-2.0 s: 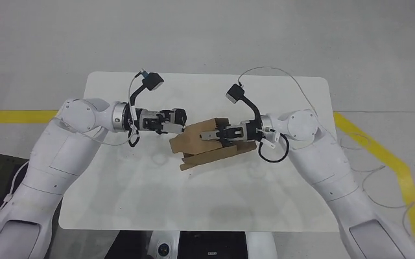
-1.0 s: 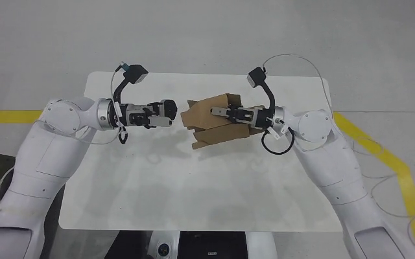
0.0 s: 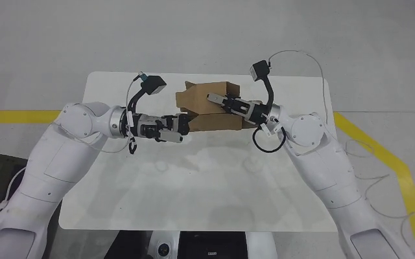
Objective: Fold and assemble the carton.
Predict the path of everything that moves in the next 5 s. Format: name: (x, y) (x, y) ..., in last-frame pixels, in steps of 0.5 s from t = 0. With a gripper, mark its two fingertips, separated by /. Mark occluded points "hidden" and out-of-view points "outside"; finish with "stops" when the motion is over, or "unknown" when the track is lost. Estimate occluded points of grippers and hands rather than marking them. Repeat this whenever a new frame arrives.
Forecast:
brown cardboard carton: (213, 108) (212, 104) (211, 102) (209, 100) (208, 102) (213, 105) (223, 113) (218, 119) (212, 121) (205, 124) (202, 124)
robot's left gripper: (191, 124)/(181, 139) (199, 133)/(188, 146) (200, 131)/(190, 144) (198, 127)/(187, 140) (194, 124)/(183, 137) (190, 123)/(180, 135) (170, 112)/(165, 121) (174, 113)/(177, 120) (182, 116)/(184, 123) stops
robot's right gripper: (207, 96)/(207, 96) (203, 94)/(203, 94) (199, 98)/(199, 98) (197, 100)/(197, 100) (198, 101)/(198, 101) (208, 97)/(208, 97) (219, 107)/(219, 107) (211, 116)/(211, 116) (206, 118)/(206, 118) (198, 124)/(198, 124) (195, 125)/(195, 125)

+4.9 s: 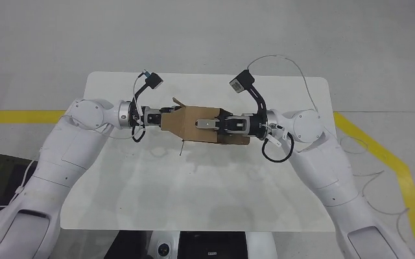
brown cardboard carton: (202, 124) (201, 125) (205, 119) (209, 114) (207, 117) (203, 122) (200, 130) (197, 138) (196, 136) (198, 129) (196, 131)
robot's left gripper: (184, 115)/(185, 122) (183, 115)/(183, 122) (181, 119)/(183, 126) (188, 127)/(190, 136) (183, 118)/(183, 126) (186, 120)/(186, 129) (185, 119)/(185, 128) (167, 104)/(168, 109) (173, 107)/(172, 113) (179, 113)/(178, 122) (180, 113)/(179, 122)
robot's right gripper: (195, 124)/(195, 124) (194, 124)/(194, 124) (204, 112)/(204, 112) (206, 109)/(206, 109) (199, 118)/(199, 118) (196, 121)/(196, 121) (195, 121)/(195, 121) (192, 134)/(192, 134) (188, 137)/(188, 137) (190, 129)/(190, 129) (188, 132)/(188, 132)

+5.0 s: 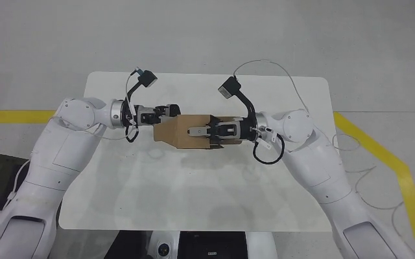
brown cardboard carton: (196, 131) (203, 126) (209, 125) (207, 127) (207, 128) (207, 130) (208, 132) (211, 132) (213, 134) (210, 141) (209, 143)
robot's left gripper: (180, 113)/(179, 122) (173, 110)/(171, 117) (172, 110)/(171, 122) (168, 109)/(172, 120) (170, 112)/(175, 123) (176, 116)/(180, 129) (183, 119)/(185, 132) (184, 118)/(186, 130) (173, 110)/(179, 129) (175, 111)/(184, 145) (179, 114)/(188, 152)
robot's right gripper: (188, 132)/(188, 132) (196, 124)/(196, 124) (199, 125)/(199, 125) (198, 126)/(198, 126) (194, 129)/(195, 129) (191, 130)/(191, 130) (189, 131)/(189, 131) (191, 130)/(191, 129) (199, 131)/(199, 131) (194, 138)/(194, 139) (194, 130)/(206, 140)

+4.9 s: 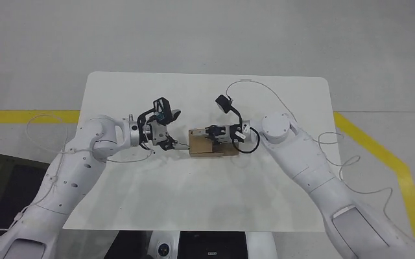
robot's left gripper: (179, 113)/(188, 150) (183, 117)/(191, 156) (187, 120)/(197, 158) (190, 120)/(199, 158) (192, 122)/(200, 159) (193, 124)/(201, 161) stops
robot's right gripper: (192, 132)/(203, 141) (206, 133)/(219, 140) (220, 138)/(230, 137) (227, 150)/(227, 150) (224, 153)/(224, 153) (212, 149)/(212, 149) (205, 147)/(205, 147) (214, 147)/(215, 147) (218, 143)/(218, 143) (221, 140)/(221, 140) (213, 146)/(213, 146)

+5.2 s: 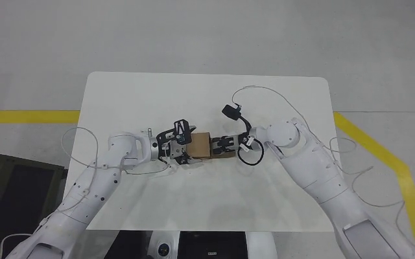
robot's right gripper: (210, 147)/(210, 147) (205, 150)/(205, 150) (213, 145)/(213, 145) (234, 148)/(238, 149) (235, 151)/(241, 153) (225, 154)/(232, 155) (219, 151)/(225, 152) (212, 147)/(218, 149) (214, 142)/(219, 145) (218, 140)/(221, 144) (220, 137)/(221, 141)

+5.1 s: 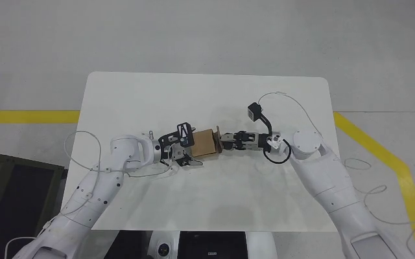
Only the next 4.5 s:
robot's left gripper: (193, 129)/(201, 166) (193, 129)/(201, 166) (193, 129)/(201, 167) (193, 130)/(201, 167) (193, 130)/(201, 167) (194, 130)/(201, 167) (193, 131)/(201, 168) (194, 131)/(202, 168) (194, 130)/(201, 167) (184, 126)/(191, 164)
robot's right gripper: (220, 137)/(221, 141) (219, 141)/(221, 144) (218, 143)/(220, 144) (213, 146)/(216, 147) (214, 147)/(216, 148) (210, 148)/(213, 148) (216, 145)/(218, 146) (214, 149)/(214, 149) (213, 147)/(213, 147) (225, 134)/(227, 134)

